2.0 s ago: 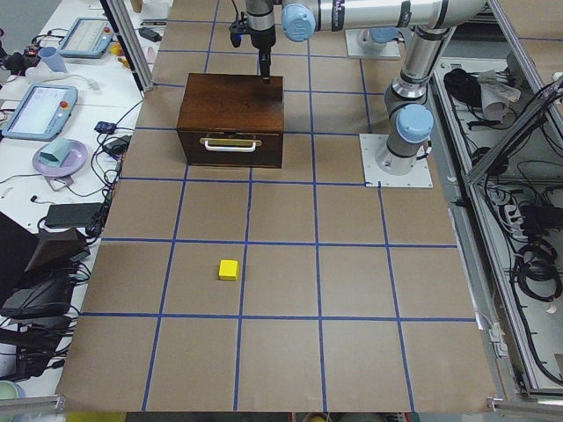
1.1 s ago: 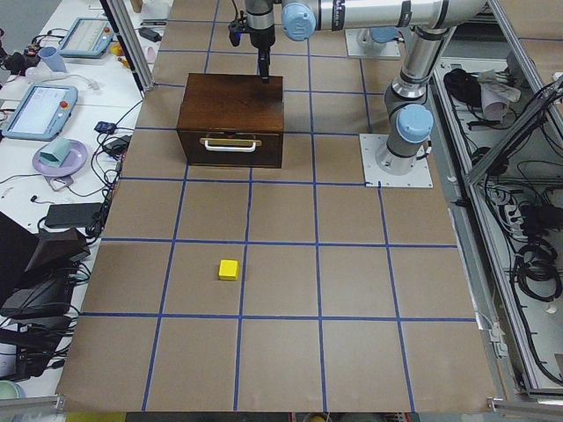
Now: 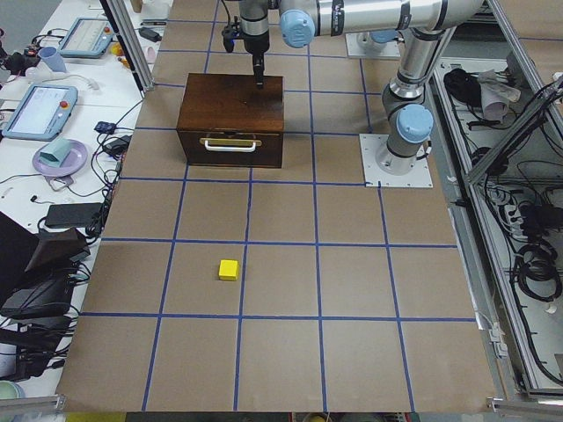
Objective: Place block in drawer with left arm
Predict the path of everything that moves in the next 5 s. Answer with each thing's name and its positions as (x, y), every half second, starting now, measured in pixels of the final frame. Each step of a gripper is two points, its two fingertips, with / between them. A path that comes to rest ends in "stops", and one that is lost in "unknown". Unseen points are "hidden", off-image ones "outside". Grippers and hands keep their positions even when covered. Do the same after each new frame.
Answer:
robot's left gripper: (261, 89)/(261, 71) (245, 115)/(246, 94) (232, 155)/(237, 131) (224, 174)/(231, 149) (223, 170)/(229, 145) (220, 170)/(226, 146) (221, 169)/(225, 145) (222, 169)/(226, 144) (223, 172)/(227, 147) (225, 177)/(229, 153) (224, 180)/(228, 156)

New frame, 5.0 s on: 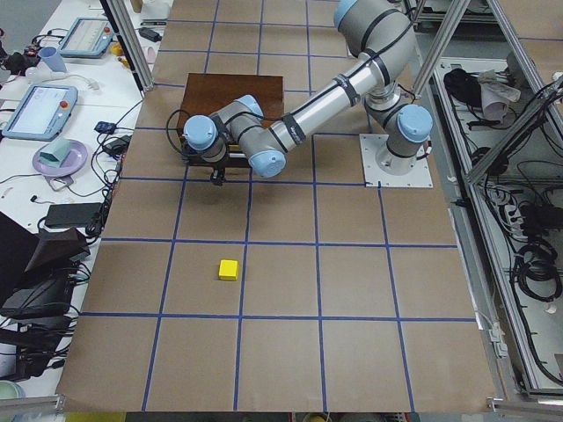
wooden drawer with white handle: (230, 146) (230, 147) (229, 149) (229, 150) (229, 151) (229, 153) (229, 154) (228, 156) stops
robot's left gripper: (224, 180)/(228, 156) (222, 182)/(228, 159) (223, 183)/(229, 159) (224, 184)/(231, 160) (222, 188)/(229, 164) (216, 191)/(225, 167) (215, 193)/(224, 169) (213, 197)/(223, 173) (211, 203)/(221, 180) stops

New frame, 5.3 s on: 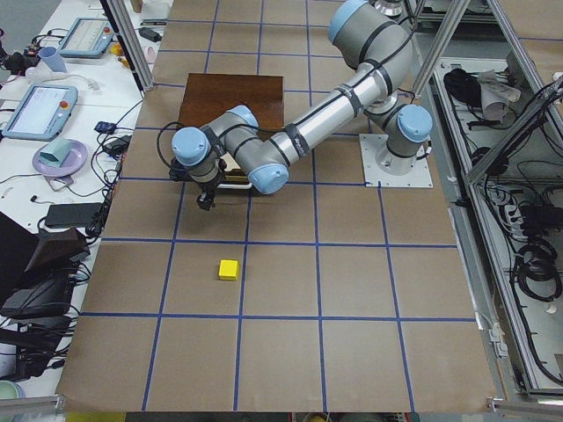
yellow block: (229, 270) (229, 270) (229, 270) (229, 270) (229, 271) (229, 266) (222, 236) (214, 205) (210, 173) (212, 146) (216, 149)
robot's left gripper: (214, 205)/(223, 180) (214, 236)/(222, 209) (213, 268)/(220, 241) (217, 277)/(221, 250) (221, 279)/(224, 253) (225, 279)/(228, 262) (222, 270)/(225, 254) (209, 222)/(213, 206) (203, 158)/(205, 143) (212, 155)/(212, 141) (217, 161)/(217, 147)

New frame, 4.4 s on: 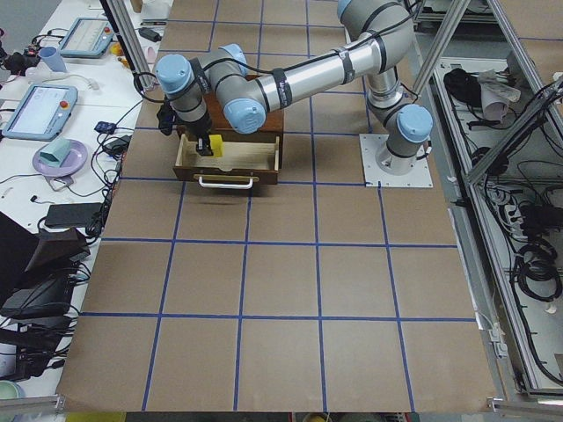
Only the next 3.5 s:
yellow block: (212, 145) (215, 149) (218, 152) stops
robot's left gripper: (211, 154)/(211, 140) (216, 160)/(216, 146) (219, 162)/(219, 149) (215, 158)/(215, 136) (209, 133)/(212, 111) (223, 95)/(226, 76) (243, 85)/(247, 67) (258, 86)/(261, 69)

